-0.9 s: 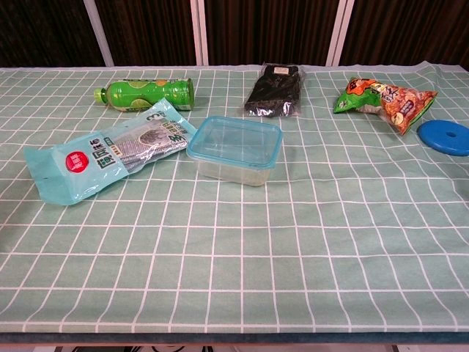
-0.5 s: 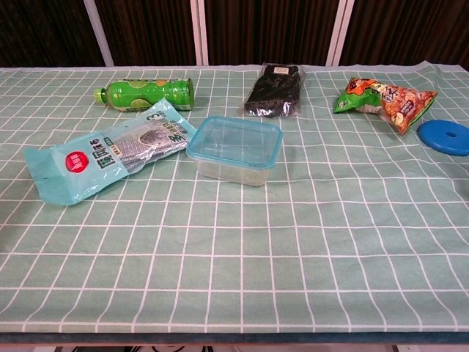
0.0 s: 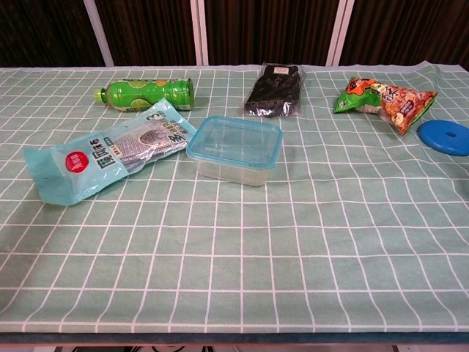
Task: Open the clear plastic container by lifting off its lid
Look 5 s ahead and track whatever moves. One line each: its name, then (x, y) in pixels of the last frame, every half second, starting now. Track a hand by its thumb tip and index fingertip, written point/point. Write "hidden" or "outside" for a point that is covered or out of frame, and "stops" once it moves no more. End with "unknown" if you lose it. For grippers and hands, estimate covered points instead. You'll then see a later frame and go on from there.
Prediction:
clear plastic container: (234, 153) (234, 153) (234, 153) (234, 153) (234, 153) (243, 151) (256, 165) (263, 172) (269, 180) (279, 191) (291, 198)
translucent blue lid: (235, 142) (235, 142) (235, 142) (235, 142) (235, 142) (243, 139) (257, 153) (265, 160) (270, 168) (281, 180) (293, 186)
left robot hand: outside (76, 120)/(92, 37) (163, 143)/(184, 73) (206, 160)/(232, 98) (219, 173)/(246, 115) (232, 173)/(260, 119) (237, 187)/(280, 134) (243, 194)/(289, 141) (247, 202)/(295, 149) (256, 215)/(306, 160) (268, 221)/(318, 164)
right robot hand: outside outside outside outside outside outside outside (468, 209)/(454, 103) (349, 263)/(328, 151) (328, 236)/(320, 131) (330, 229)/(324, 125)

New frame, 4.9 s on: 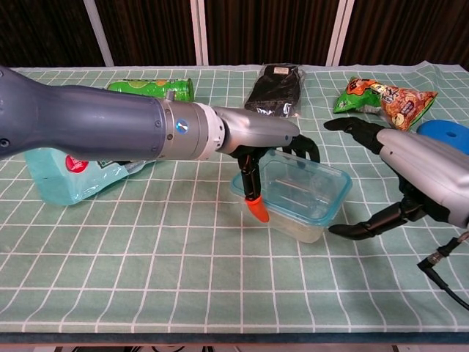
clear plastic container: (289, 198) (296, 197) (299, 198) (297, 198) (297, 197) (296, 198) (294, 200) (298, 202) (294, 195) (305, 203) (299, 207)
translucent blue lid: (292, 186) (298, 186) (301, 187) (299, 183) (298, 182) (296, 181) (293, 180) (298, 181) (295, 174) (329, 179) (338, 170)
left robot hand: (267, 221)/(317, 164) (274, 221)/(322, 164) (277, 223)/(325, 165) (275, 222)/(324, 164) (276, 220)/(323, 162) (277, 220)/(323, 162) (274, 224)/(322, 166) (279, 226)/(326, 164) (275, 217)/(325, 149) (269, 209)/(321, 141) (239, 182)/(290, 101)
right robot hand: (330, 229)/(324, 125) (330, 229)/(325, 126) (331, 230)/(330, 128) (328, 219)/(335, 120) (326, 216)/(333, 114) (324, 213)/(329, 106) (316, 198)/(326, 91) (322, 197)/(332, 106) (325, 187)/(334, 161) (327, 176)/(347, 177) (328, 151)/(348, 157)

